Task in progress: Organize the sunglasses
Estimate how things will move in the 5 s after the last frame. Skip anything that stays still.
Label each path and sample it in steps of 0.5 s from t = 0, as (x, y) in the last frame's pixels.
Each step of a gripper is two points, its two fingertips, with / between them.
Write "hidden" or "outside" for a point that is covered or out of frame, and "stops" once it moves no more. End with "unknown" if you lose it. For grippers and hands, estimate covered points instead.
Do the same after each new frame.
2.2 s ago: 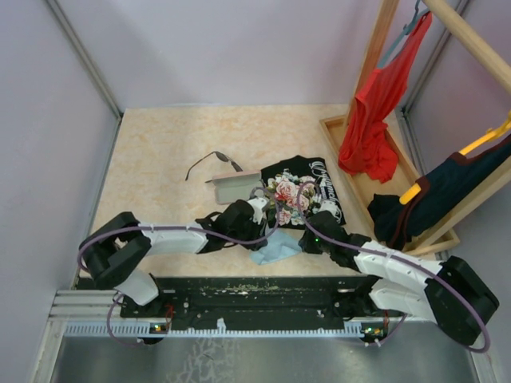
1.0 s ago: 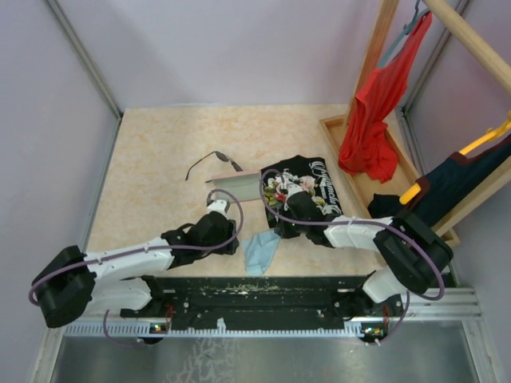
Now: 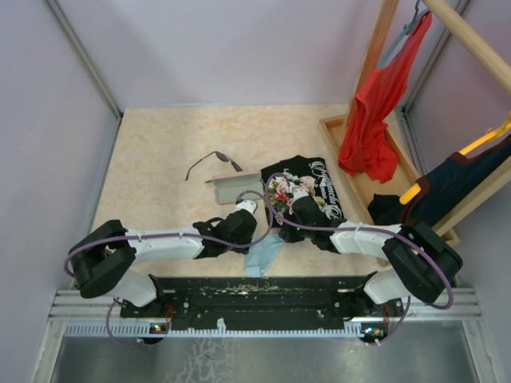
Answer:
light blue cleaning cloth: (261, 253) (261, 253) (261, 253) (261, 253) (259, 254) (255, 251) (252, 241) (252, 241) (250, 249) (248, 252) (246, 247)
robot's left gripper: (240, 241)/(250, 244) (244, 240)/(249, 242) (245, 244)/(252, 247) (247, 245)/(247, 245) (244, 245)/(244, 245) (241, 240)/(241, 240) (242, 237)/(242, 237) (239, 240)/(239, 240) (231, 246)/(231, 246) (227, 242)/(227, 242) (224, 225)/(224, 225)
robot's right gripper: (280, 234)/(280, 234) (280, 234)/(280, 234) (280, 234)/(280, 234) (280, 234)/(280, 234) (277, 234)/(277, 234) (271, 228)/(271, 228) (271, 223)/(271, 223) (271, 223)/(271, 223) (265, 233)/(265, 233) (260, 231)/(260, 231) (257, 219)/(257, 219)

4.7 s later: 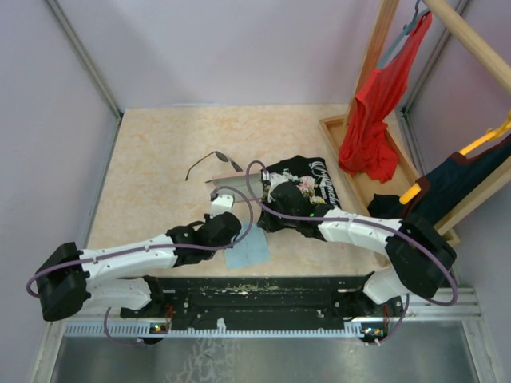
robot's left gripper: (228, 231)/(228, 231) (224, 226)/(224, 226) (226, 230)/(226, 230) (223, 236)/(223, 236) (226, 238)/(226, 238) (225, 243)/(225, 243) (225, 247)/(225, 247) (222, 248)/(229, 250) (220, 248)/(228, 249) (220, 248)/(227, 249) (234, 236)/(234, 236)
robot's right gripper: (258, 224)/(258, 223) (256, 217)/(256, 217) (259, 227)/(259, 227) (259, 227)/(259, 227) (262, 233)/(262, 233) (260, 235)/(260, 235) (260, 238)/(260, 238) (261, 239)/(261, 239) (262, 246)/(262, 246) (261, 250)/(261, 250) (261, 250)/(261, 250)

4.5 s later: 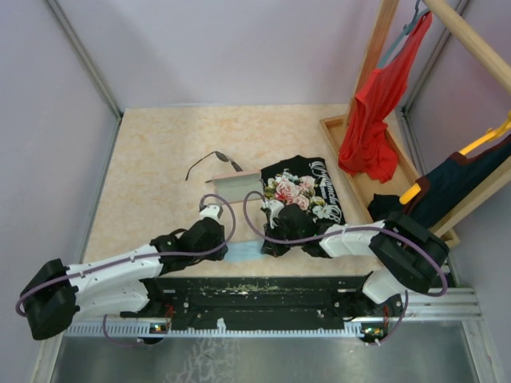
robot's left gripper: (221, 247)/(227, 248) (235, 236)/(235, 236) (246, 237)/(246, 237) (246, 238)/(246, 238) (247, 238)/(247, 238) (247, 238)/(247, 238) (247, 238)/(247, 238) (247, 238)/(247, 238) (246, 238)/(246, 238) (247, 241)/(247, 241) (246, 245)/(246, 245)
robot's right gripper: (261, 251)/(261, 251) (261, 250)/(261, 250) (261, 250)/(261, 250) (261, 250)/(261, 250) (261, 250)/(261, 250) (261, 253)/(263, 251) (260, 259)/(263, 256) (262, 258)/(265, 255) (259, 246)/(261, 245) (254, 240)/(255, 240) (250, 242)/(250, 242)

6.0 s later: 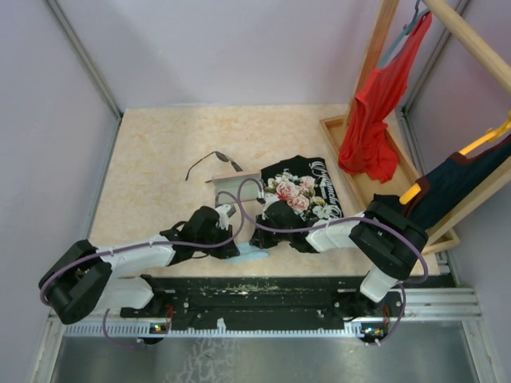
light blue cleaning cloth: (246, 253) (246, 253) (246, 253) (246, 253) (247, 254) (247, 253) (247, 253) (247, 253) (248, 249) (249, 244) (250, 242)
robot's left gripper: (239, 253)/(239, 253) (240, 244)/(240, 244) (238, 247)/(238, 247) (235, 253)/(235, 253) (238, 260)/(238, 260) (222, 240)/(225, 240) (219, 244)/(229, 244) (223, 246)/(231, 246) (226, 247)/(228, 247) (226, 241)/(226, 241) (223, 230)/(230, 230)
robot's right gripper: (251, 242)/(251, 242) (251, 242)/(251, 242) (251, 242)/(251, 242) (251, 242)/(251, 242) (251, 242)/(251, 242) (251, 238)/(255, 237) (264, 240)/(275, 238) (261, 241)/(267, 240) (264, 242)/(265, 242) (265, 238)/(265, 238) (260, 220)/(260, 220)

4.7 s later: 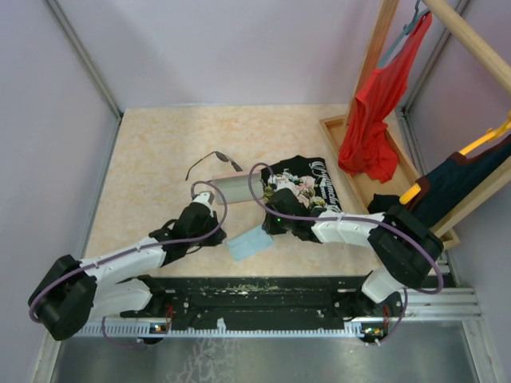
light blue cleaning cloth: (250, 243) (249, 241) (250, 242) (250, 243) (251, 243) (251, 243) (248, 236) (244, 216) (242, 202) (241, 193) (240, 191)
robot's left gripper: (225, 234)/(225, 234) (222, 236)/(232, 235) (225, 239)/(235, 238) (228, 240)/(238, 239) (232, 245)/(239, 244) (237, 244)/(238, 244) (234, 235)/(234, 235) (225, 215)/(225, 215) (222, 197)/(222, 197) (221, 190)/(221, 190) (221, 188)/(221, 188)
robot's right gripper: (263, 226)/(263, 226) (260, 223)/(260, 223) (270, 232)/(270, 232) (270, 232)/(270, 232) (269, 232)/(270, 232) (269, 232)/(269, 232) (267, 229)/(267, 229) (260, 207)/(260, 207) (260, 192)/(260, 192) (258, 183)/(258, 183) (258, 184)/(258, 184)

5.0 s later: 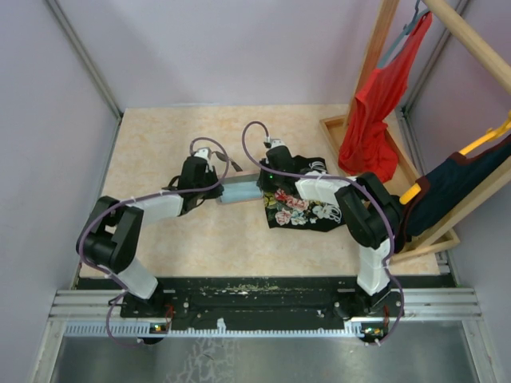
robot's left gripper: (221, 188)/(221, 188) (218, 187)/(222, 187) (214, 188)/(221, 187) (206, 193)/(215, 191) (204, 199)/(212, 197) (204, 199)/(212, 197) (203, 201)/(211, 198) (186, 183)/(202, 178) (181, 153)/(196, 151) (185, 155)/(201, 155) (191, 156)/(203, 157)
robot's right gripper: (258, 184)/(258, 184) (257, 184)/(260, 183) (255, 183)/(264, 182) (259, 182)/(261, 182) (254, 188)/(254, 188) (253, 186)/(253, 186) (250, 184)/(252, 184) (259, 189)/(263, 188) (277, 209)/(282, 208) (279, 214)/(284, 213) (278, 217)/(284, 215)

